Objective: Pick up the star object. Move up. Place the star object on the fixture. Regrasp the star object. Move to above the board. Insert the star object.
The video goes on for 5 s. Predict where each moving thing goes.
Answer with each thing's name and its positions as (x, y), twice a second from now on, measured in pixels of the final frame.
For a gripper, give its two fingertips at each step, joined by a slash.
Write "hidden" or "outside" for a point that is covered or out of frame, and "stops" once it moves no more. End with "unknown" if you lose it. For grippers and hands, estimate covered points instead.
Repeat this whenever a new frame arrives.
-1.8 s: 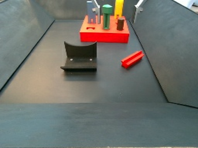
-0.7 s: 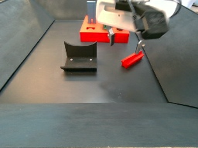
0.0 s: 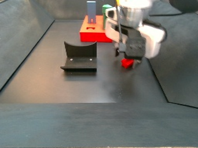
red star peg: (132, 60) (132, 60) (130, 58) (130, 55) (132, 48) (134, 37) (138, 20) (134, 10) (120, 7) (107, 5) (99, 8)
gripper: (118, 57)/(134, 67) (124, 62)/(131, 66) (122, 60)/(129, 65) (121, 59)/(128, 64) (123, 50)/(130, 54) (124, 40)/(132, 44) (127, 24)/(136, 29) (123, 13)/(134, 17) (111, 9)/(122, 12) (100, 7)/(112, 9) (92, 12)/(104, 13)

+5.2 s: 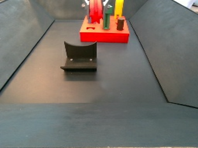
red star peg: (96, 11) (88, 11) (81, 16) (79, 29) (79, 45) (79, 52) stops
gripper: (89, 17)/(101, 18) (82, 19)/(94, 19) (74, 19)/(86, 19) (75, 38)/(87, 38) (75, 54)/(86, 53) (71, 60)/(89, 60) (66, 51)/(89, 50) (63, 35)/(89, 34) (63, 12)/(90, 10) (65, 5)/(90, 3) (65, 7)/(91, 4)

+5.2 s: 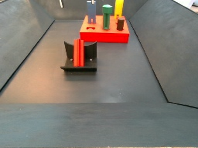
red star peg: (79, 53) (79, 53) (79, 53) (79, 53) (79, 53) (79, 53) (79, 53) (79, 50) (79, 38) hidden hidden
gripper: (65, 7)/(91, 4) (65, 6)/(92, 4) (65, 4)/(92, 3) (65, 8)/(93, 6) (69, 29)/(94, 27) (70, 44)/(93, 42) (70, 50)/(92, 49) (76, 49)/(86, 49) (75, 35)/(86, 35) (74, 14)/(86, 15) outside

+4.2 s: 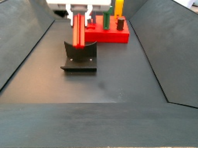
red star peg: (79, 31) hidden hidden hidden hidden hidden hidden (118, 0) (117, 1) (117, 5) (116, 12)
gripper: (74, 27)/(86, 28) (74, 4)/(87, 5) outside outside outside outside outside outside outside (114, 1)/(121, 2) (113, 9)/(120, 10)

